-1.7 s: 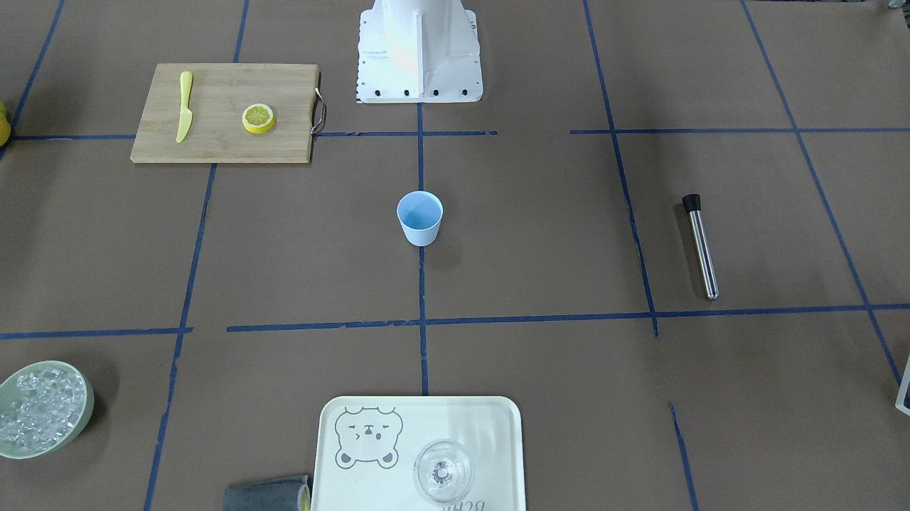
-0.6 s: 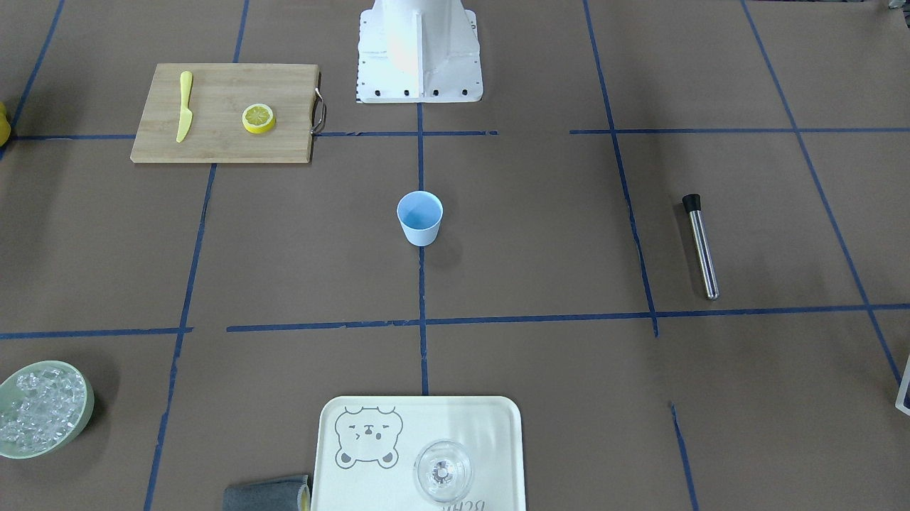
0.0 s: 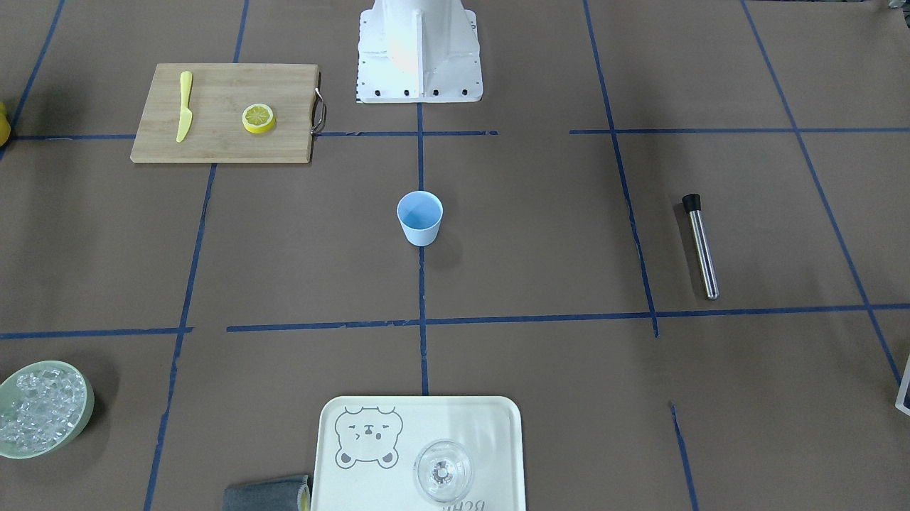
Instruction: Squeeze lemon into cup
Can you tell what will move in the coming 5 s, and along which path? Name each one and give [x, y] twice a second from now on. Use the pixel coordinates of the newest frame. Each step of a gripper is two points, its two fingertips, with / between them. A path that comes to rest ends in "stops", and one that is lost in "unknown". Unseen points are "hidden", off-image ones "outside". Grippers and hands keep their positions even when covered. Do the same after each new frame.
robot's right gripper: outside [101, 146]/[42, 161] [223, 125]/[171, 130] [279, 118]/[233, 120] [286, 123]/[240, 125] [284, 122]/[240, 124] [283, 122]/[239, 124] [278, 124]/[238, 126] [276, 125]/[240, 126] [275, 125]/[245, 126] [277, 119]/[246, 121]

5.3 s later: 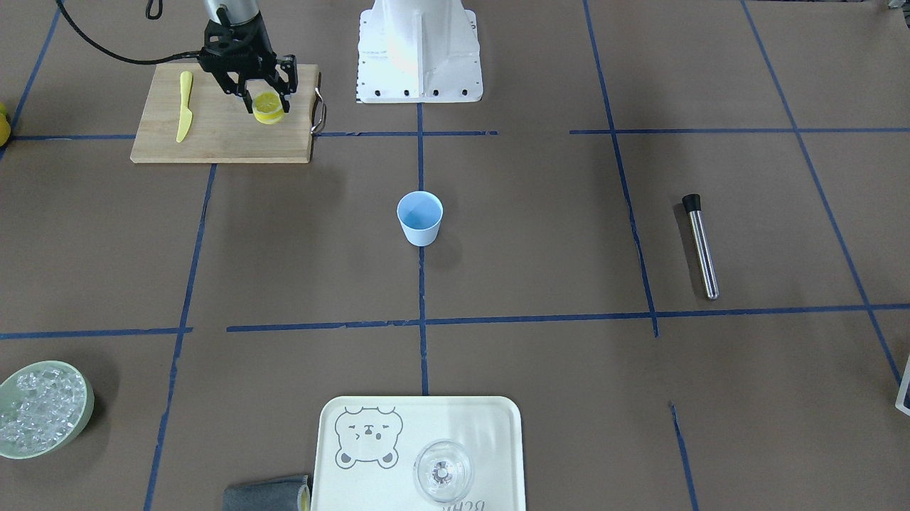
yellow lemon half: [267, 108] [333, 123] [391, 153] [427, 204] [424, 210] [423, 215] [422, 219] stops
robot's left gripper: outside outside outside outside outside outside outside outside outside outside outside/[881, 174]
robot's right gripper: [288, 113]/[256, 114] [349, 116]/[316, 114] [416, 164]/[380, 159] [446, 219]/[410, 212] [442, 223]/[406, 216] [429, 223]/[404, 218] [448, 213]/[397, 203] [428, 198]/[374, 192] [307, 223]/[243, 227] [69, 232]/outside outside

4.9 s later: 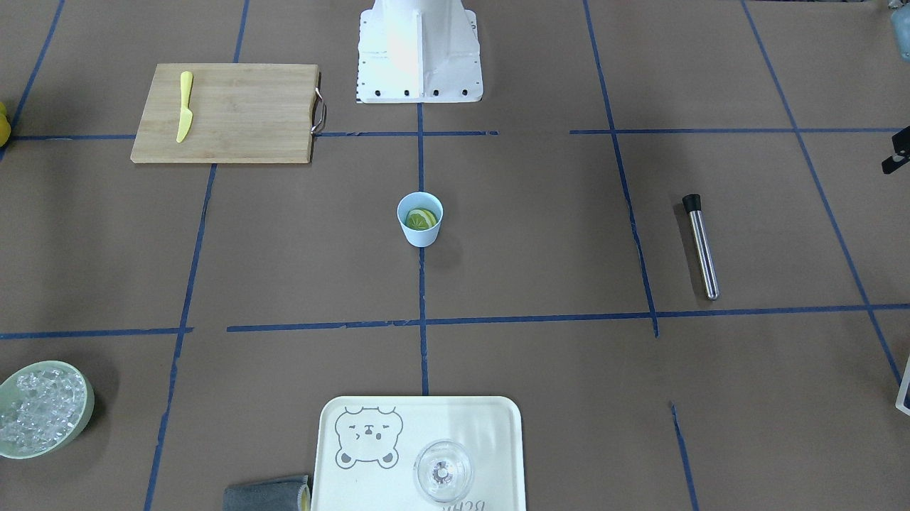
steel muddler with black tip: [701, 246] [701, 246] [701, 246] [701, 246] [701, 246] [701, 246] [701, 246] [701, 246] [701, 246] [702, 246] [681, 244]
robot's left gripper: outside/[892, 167] [844, 218]/[787, 205] [748, 250]/[688, 228] [735, 258]/[678, 233] [736, 258]/[678, 235] [750, 248]/[698, 239] [739, 263]/[703, 260] [725, 268]/[692, 265] [721, 268]/[689, 265] [719, 269]/[694, 267] [710, 269]/[695, 268]

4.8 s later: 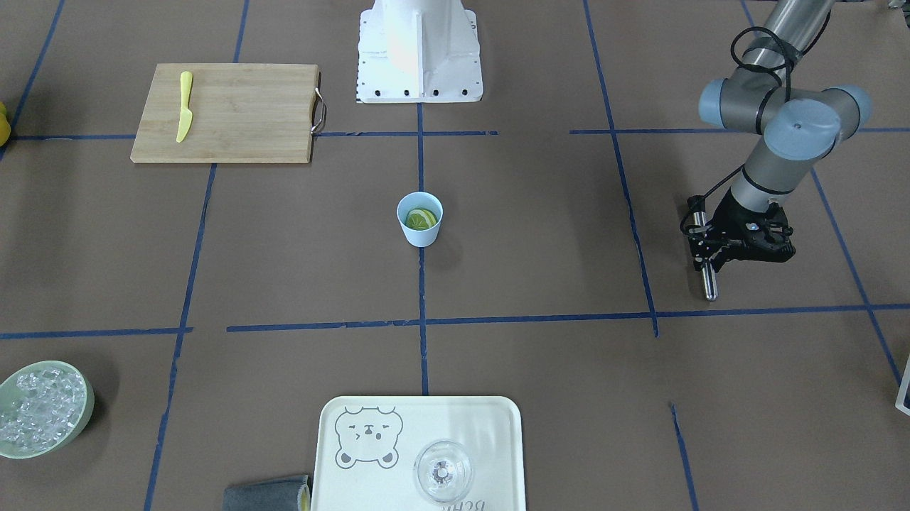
steel muddler with black tip: [704, 247] [656, 241] [608, 235] [533, 214] [435, 181] [421, 191] [418, 195] [415, 199] [411, 200] [401, 190] [398, 187]
robot's left gripper: [714, 270]/[699, 269] [694, 267]/[679, 264] [613, 262]/[598, 253] [536, 228]/[521, 214] [435, 188]/[421, 171] [416, 196]/[405, 180] [410, 198]/[400, 184] [415, 214]/[405, 201] [408, 206]/[398, 193] [395, 175]/[384, 160] [393, 197]/[380, 184]

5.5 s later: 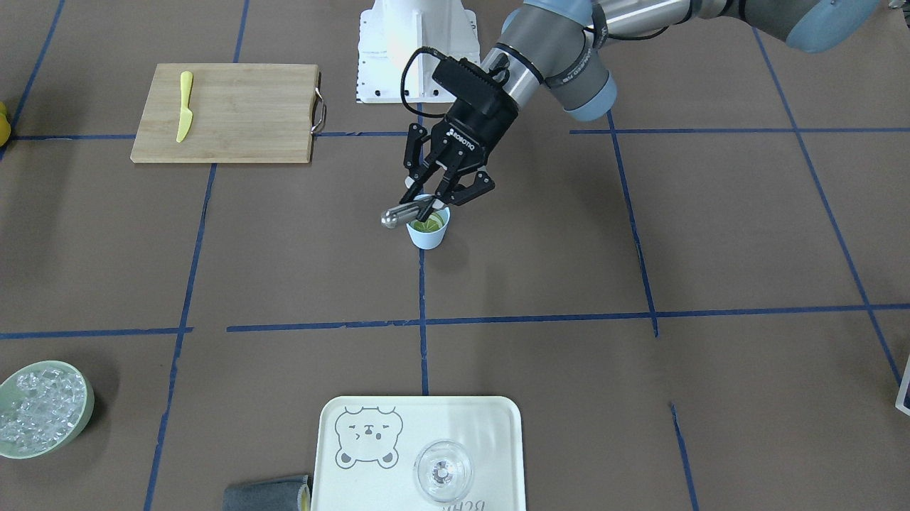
steel muddler with black tip: [418, 209] [511, 216] [603, 223] [657, 227] [665, 228] [672, 228] stops
robot's left gripper: [451, 238]/[437, 228] [561, 254]/[544, 248] [629, 246]/[613, 246] [679, 247]/[664, 247] [686, 251]/[672, 251] [712, 254]/[674, 251] [805, 261]/[746, 246] outside/[884, 199] outside stops

